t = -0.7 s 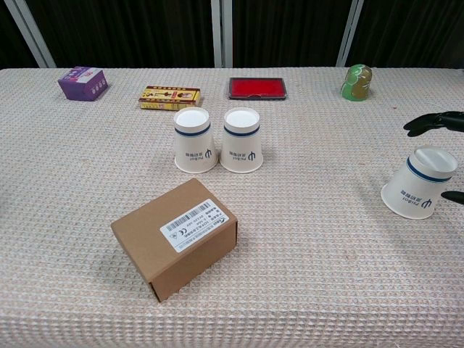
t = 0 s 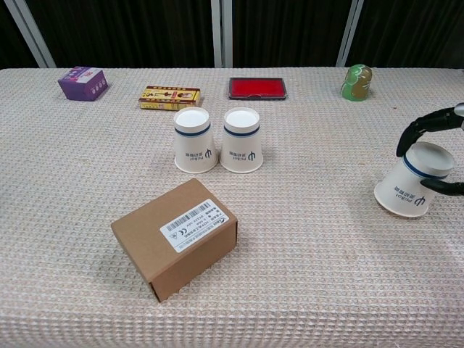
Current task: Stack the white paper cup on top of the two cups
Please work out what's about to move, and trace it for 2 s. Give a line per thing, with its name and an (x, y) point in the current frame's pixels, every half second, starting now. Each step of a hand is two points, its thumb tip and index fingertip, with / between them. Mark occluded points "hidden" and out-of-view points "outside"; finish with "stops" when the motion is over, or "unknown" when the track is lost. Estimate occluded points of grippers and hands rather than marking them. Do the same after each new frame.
white paper cup with blue stripe: (414, 180) (313, 80) (223, 72) (210, 91) (215, 91)
black robot hand: (421, 182)/(399, 155) (319, 77)/(305, 38) (218, 67)/(210, 30) (200, 87)/(188, 59) (206, 89)/(186, 67)

